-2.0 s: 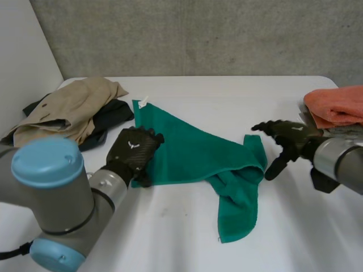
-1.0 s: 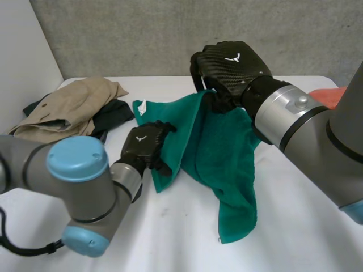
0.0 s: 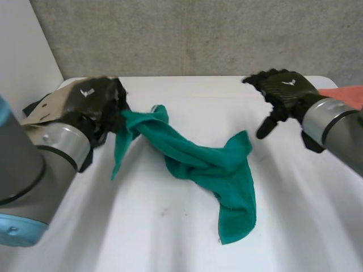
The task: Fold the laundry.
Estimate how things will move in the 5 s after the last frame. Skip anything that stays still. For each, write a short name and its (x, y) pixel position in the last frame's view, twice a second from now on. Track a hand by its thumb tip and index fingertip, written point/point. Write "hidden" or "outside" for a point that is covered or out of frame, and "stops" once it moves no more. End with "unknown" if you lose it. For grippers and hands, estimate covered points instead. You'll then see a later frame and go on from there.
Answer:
green towel: (200, 163) (194, 148) (189, 132) (197, 128) (209, 131) (206, 135) (203, 139) (201, 142) (201, 142) (205, 164) (207, 150)
left robot hand: (123, 124)/(128, 113) (114, 110)/(117, 99) (105, 96)/(105, 84) (116, 94)/(118, 81) (134, 103)/(140, 89) (126, 129)/(135, 109) (119, 156)/(129, 129) (115, 174)/(127, 144) (126, 158)/(135, 142) (113, 185)/(124, 168) (104, 168)/(115, 152)
right robot hand: (259, 136)/(243, 81) (266, 117)/(252, 79) (272, 98)/(262, 76) (283, 88)/(274, 73) (294, 91)/(284, 76) (291, 119)/(281, 104) (287, 147)/(277, 131) (285, 170)/(274, 153) (285, 172)/(274, 155) (307, 184)/(289, 168) (319, 160)/(300, 144)

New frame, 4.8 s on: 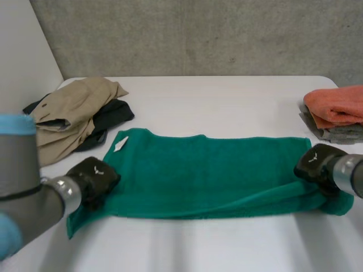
green towel: (208, 177) (207, 108) (209, 110) (206, 147) (210, 163) (218, 166) (214, 161) (211, 160) (210, 159) (224, 162) (243, 167)
left robot hand: (105, 201)/(117, 184) (103, 118)/(111, 103) (107, 121)/(115, 104) (97, 173)/(109, 152) (102, 173)/(114, 155) (121, 146)/(130, 129) (125, 132)/(136, 105) (129, 124)/(133, 97) (126, 129)/(132, 96) (118, 146)/(132, 100) (109, 152)/(125, 101)
right robot hand: (320, 191)/(298, 175) (316, 113)/(302, 97) (312, 125)/(299, 108) (334, 174)/(317, 158) (335, 174)/(317, 159) (314, 155)/(297, 135) (310, 152)/(292, 113) (310, 176)/(289, 134) (313, 189)/(290, 146) (317, 188)/(296, 145) (352, 138)/(337, 125)

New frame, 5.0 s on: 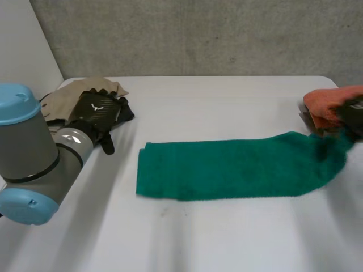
green towel: (243, 167) (190, 170) (189, 169) (188, 171) (187, 178) (186, 180) (185, 179) (184, 178) (233, 127) (318, 46) (344, 83)
left robot hand: (109, 152)/(125, 101) (99, 157)/(102, 97) (117, 158)/(130, 101) (136, 157)/(156, 101) (180, 163)/(192, 110) (160, 205)/(168, 156) (163, 177)/(179, 125) (166, 157)/(188, 102) (175, 152)/(200, 94) (189, 142)/(218, 80) (200, 152)/(233, 89)
right robot hand: (352, 138)/(337, 125) (167, 202)/(125, 170) (177, 197)/(147, 169) (191, 187)/(172, 155) (226, 164)/(210, 108) (210, 195)/(187, 151) (205, 207)/(177, 165) (199, 210)/(171, 173) (247, 149)/(229, 123) (332, 62)/(323, 44) (358, 103)/(353, 83)

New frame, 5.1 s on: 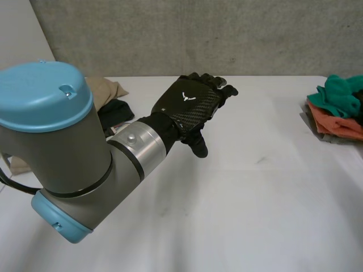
khaki shorts: (64, 119) (64, 119) (64, 119) (65, 120) (103, 121) (167, 152) (165, 151) (169, 147) (196, 150) (207, 157) (208, 159)
left robot hand: (202, 155)/(236, 92) (209, 156)/(244, 92) (119, 101)/(132, 41) (75, 103)/(79, 70) (130, 102)/(137, 84) (189, 157)/(212, 107) (109, 172)/(126, 130) (128, 189)/(140, 164) (216, 199)/(235, 162) (155, 168)/(174, 121) (121, 172)/(138, 148)
right robot hand: (361, 117)/(356, 96) outside (283, 124)/(259, 67) (274, 161)/(246, 110) (275, 177)/(248, 126) (275, 171)/(254, 118) (237, 189)/(215, 141) (227, 171)/(211, 147) (249, 113)/(232, 72) (273, 159)/(256, 110) (253, 213)/(240, 172)

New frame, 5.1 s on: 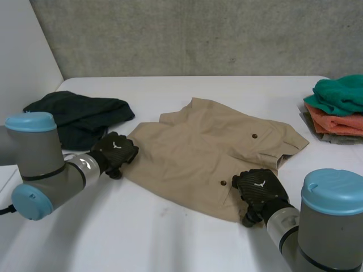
khaki shorts: (208, 159) (209, 139) (203, 145) (195, 157) (187, 169) (187, 169) (199, 185) (207, 162) (201, 151) (200, 149) (220, 155)
left robot hand: (118, 176)/(134, 157) (120, 143)/(133, 124) (117, 147)/(131, 121) (113, 160)/(129, 126) (109, 173)/(128, 131) (113, 243)/(129, 210) (116, 264)/(133, 244) (147, 144)/(161, 116) (149, 114)/(159, 80) (143, 144)/(157, 97) (141, 143)/(156, 92)
right robot hand: (246, 223)/(234, 184) (255, 168)/(241, 136) (261, 165)/(244, 132) (267, 174)/(247, 140) (273, 183)/(250, 147) (267, 204)/(247, 180) (295, 222)/(271, 198) (286, 154)/(269, 130) (269, 129)/(254, 91) (272, 175)/(256, 136) (306, 151)/(296, 127)

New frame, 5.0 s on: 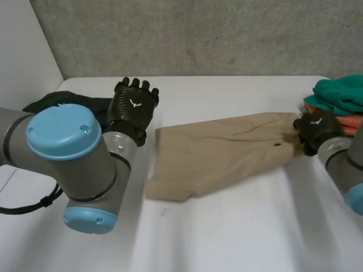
green towel: (346, 95) (346, 95) (346, 95) (346, 95) (346, 95) (346, 95) (346, 95) (346, 95) (344, 97) (338, 106) (340, 103)
khaki shorts: (220, 155) (200, 156) (200, 163) (200, 165) (198, 167) (197, 162) (196, 157) (233, 111) (339, 43) (347, 90) (348, 86)
left robot hand: (141, 143)/(156, 92) (128, 142)/(140, 86) (153, 137)/(164, 79) (180, 175)/(192, 131) (170, 182)/(183, 138) (172, 166)/(191, 117) (174, 150)/(198, 96) (181, 136)/(209, 75) (206, 127)/(241, 59) (218, 136)/(258, 66) (217, 117)/(258, 38)
right robot hand: (306, 151)/(296, 127) (199, 186)/(163, 162) (222, 140)/(198, 87) (235, 161)/(218, 119) (227, 177)/(208, 141) (223, 173)/(205, 141) (218, 168)/(202, 142) (228, 131)/(213, 107) outside outside outside

